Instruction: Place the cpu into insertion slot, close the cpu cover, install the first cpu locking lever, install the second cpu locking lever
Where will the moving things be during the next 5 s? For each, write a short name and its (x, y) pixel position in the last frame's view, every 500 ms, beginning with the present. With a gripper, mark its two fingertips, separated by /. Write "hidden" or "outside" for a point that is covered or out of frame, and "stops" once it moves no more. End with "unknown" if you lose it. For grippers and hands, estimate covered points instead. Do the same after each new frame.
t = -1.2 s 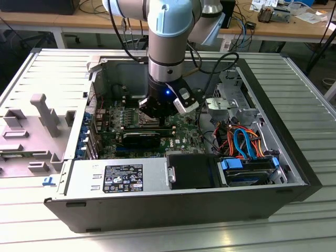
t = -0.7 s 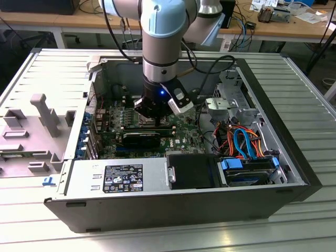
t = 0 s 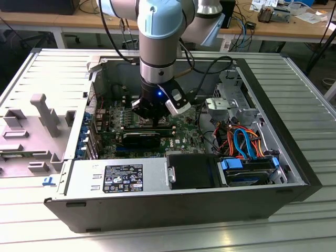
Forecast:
gripper: (155, 125)/(155, 125) (152, 125)/(152, 125) (149, 126)/(148, 126) (145, 126)/(145, 126) (141, 127)/(140, 127) (137, 127)/(137, 127) (136, 127)/(136, 127) (135, 126)/(135, 127) (135, 125)/(135, 125) stops

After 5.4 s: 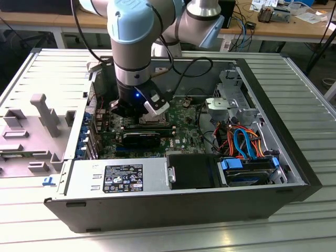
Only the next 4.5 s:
gripper: (137, 122)/(137, 122) (142, 122)/(142, 122) (146, 120)/(146, 120) (150, 118)/(150, 118) (153, 119)/(153, 119) (154, 117)/(154, 117) (155, 116)/(155, 116) (155, 114)/(155, 114) (155, 112)/(155, 112) (155, 111)/(155, 111)

